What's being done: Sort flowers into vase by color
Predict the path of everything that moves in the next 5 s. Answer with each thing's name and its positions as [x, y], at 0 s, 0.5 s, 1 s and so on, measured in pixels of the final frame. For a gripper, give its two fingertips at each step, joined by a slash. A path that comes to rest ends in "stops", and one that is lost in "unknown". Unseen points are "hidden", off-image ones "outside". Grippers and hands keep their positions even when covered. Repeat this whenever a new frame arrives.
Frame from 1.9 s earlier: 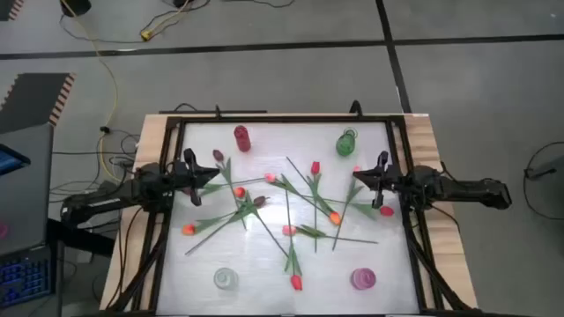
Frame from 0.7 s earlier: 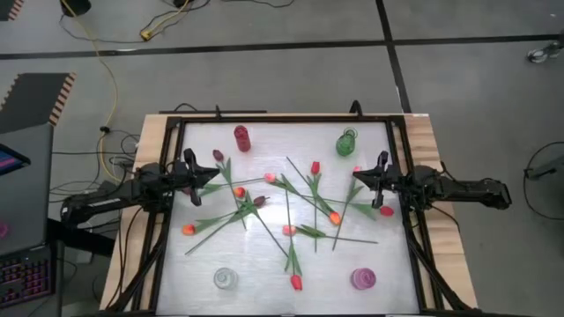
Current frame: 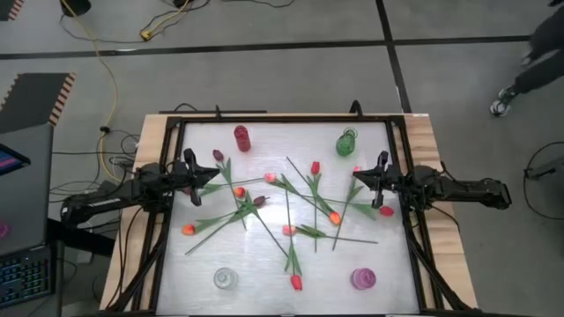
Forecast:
orange tulip: [221, 219] [221, 219] [221, 219] [221, 219] [221, 219] [221, 219] [221, 219] [221, 219] [223, 218] [229, 214] [246, 202]
robot's left gripper: [220, 172]/[220, 173] [220, 171]/[220, 171] [218, 164]/[219, 169] [221, 177]/[222, 187] [222, 197]/[221, 207] [221, 210]/[221, 220] [218, 213]/[218, 223] [216, 216]/[216, 224] [216, 221]/[216, 223] [221, 222]/[221, 222] [241, 210]/[242, 210]
robot's right gripper: [353, 174]/[353, 173] [353, 174]/[353, 172] [353, 173]/[354, 171] [354, 173]/[354, 171] [354, 173]/[354, 171] [354, 173]/[354, 171] [353, 173]/[354, 171] [353, 173]/[354, 171] [354, 173]/[354, 171] [354, 174]/[354, 169] [357, 171]/[359, 162]

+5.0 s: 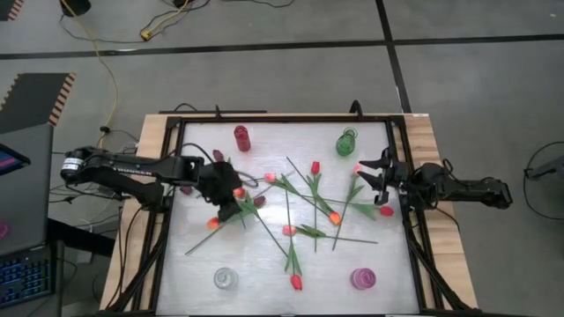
orange tulip: [246, 202] [262, 183] [271, 186] [274, 184] [275, 184] [275, 184] [276, 186] [283, 182] [303, 164] [329, 138] [354, 113]
robot's left gripper: [241, 210]/[242, 210] [265, 190]/[265, 190] [275, 193]/[275, 193] [277, 190]/[278, 190] [277, 190]/[278, 190] [277, 190]/[278, 190] [277, 191]/[278, 191] [278, 180]/[279, 183] [277, 165]/[278, 169] stops
robot's right gripper: [357, 171]/[359, 162] [346, 167]/[349, 156] [316, 169]/[318, 158] [288, 185]/[286, 176] [277, 186]/[275, 180] [276, 185]/[275, 181] [276, 184]/[276, 184] [282, 180]/[282, 180] [306, 164]/[306, 164] [338, 127]/[338, 126] [351, 110]/[352, 110]

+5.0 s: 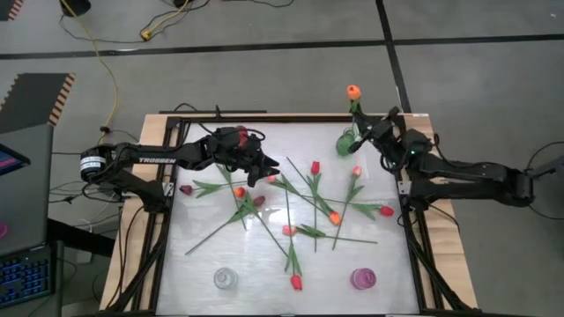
orange tulip: [354, 113] [347, 114] [344, 118] [344, 121] stops
robot's left gripper: [279, 165]/[280, 172] [279, 165]/[280, 171] [279, 165]/[280, 172] [279, 165]/[280, 172] [276, 169]/[277, 176] [262, 195]/[264, 200] [255, 210]/[261, 212] [259, 220]/[266, 220] [258, 221]/[266, 219] [261, 216]/[264, 216] [263, 216]/[263, 216]
robot's right gripper: [351, 110]/[352, 110] [343, 113]/[344, 112] [345, 114]/[347, 113] [344, 117]/[351, 112] [348, 122]/[357, 115] [349, 132]/[358, 124] [344, 143]/[352, 135] [341, 151]/[348, 141] [340, 157]/[346, 147] [339, 165]/[344, 154] [338, 168]/[343, 157]

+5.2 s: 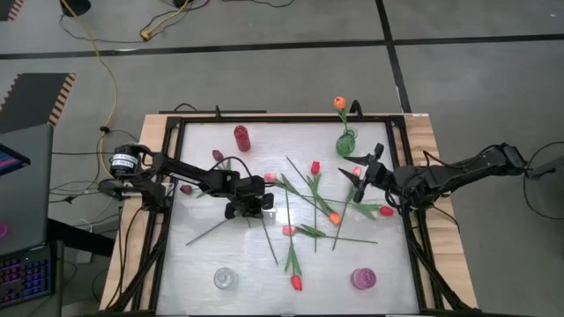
orange tulip: [263, 220] [270, 194] [283, 153] [305, 129] [337, 123] [342, 125] [343, 129] [346, 130] stops
robot's left gripper: [263, 217]/[263, 217] [268, 198]/[268, 198] [287, 157]/[287, 157] [313, 134]/[313, 134] [342, 125]/[342, 125] [344, 122]/[344, 122] [342, 125]/[342, 125] [335, 119]/[339, 127] [316, 127]/[320, 137] [291, 147]/[293, 156] [287, 171]/[288, 180]
robot's right gripper: [338, 168]/[343, 157] [338, 168]/[344, 157] [341, 160]/[346, 149] [346, 147]/[352, 138] [359, 143]/[364, 133] [359, 145]/[364, 135] [359, 146]/[364, 136] [359, 146]/[364, 136] [356, 147]/[362, 138] [350, 156]/[355, 147] [345, 161]/[351, 152]

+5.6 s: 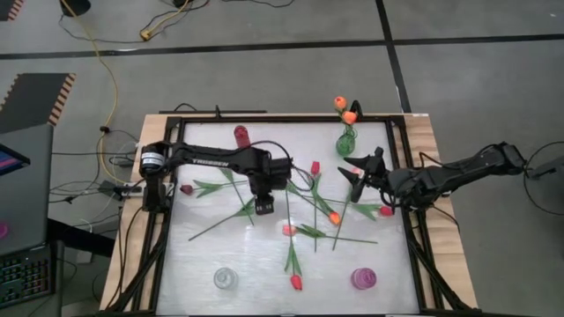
dark purple tulip: [236, 215] [236, 215] [236, 215] [238, 215] [247, 216] [264, 210] [266, 175] [265, 136] [257, 103] [248, 90] [244, 87]
robot's left gripper: [265, 197]/[266, 205] [261, 200]/[263, 209] [260, 197]/[263, 206] [262, 201]/[263, 202] [272, 207]/[272, 207] [293, 204]/[293, 204] [295, 165]/[295, 165] [277, 115]/[277, 115] [261, 79]/[261, 80] [254, 67]/[255, 67] [245, 65]/[246, 65]

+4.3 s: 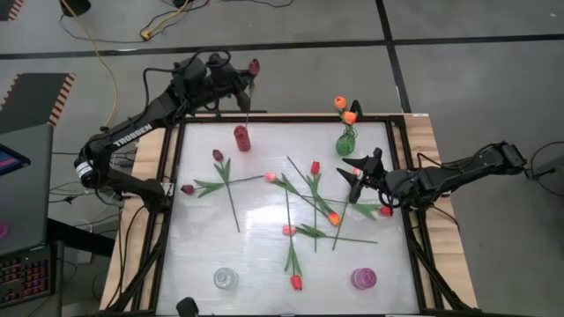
dark purple tulip: [250, 93] [245, 86] [241, 87] [242, 85] [241, 88] [245, 90] [245, 98] [244, 106] stops
robot's left gripper: [256, 72]/[256, 73] [247, 62]/[247, 62] [246, 67]/[246, 68] [246, 64]/[246, 64] [246, 67]/[246, 67] [252, 70]/[252, 70] [251, 80]/[251, 80] [246, 83]/[251, 89] [229, 99]/[234, 107] [215, 122]/[220, 129] [208, 151]/[213, 158]

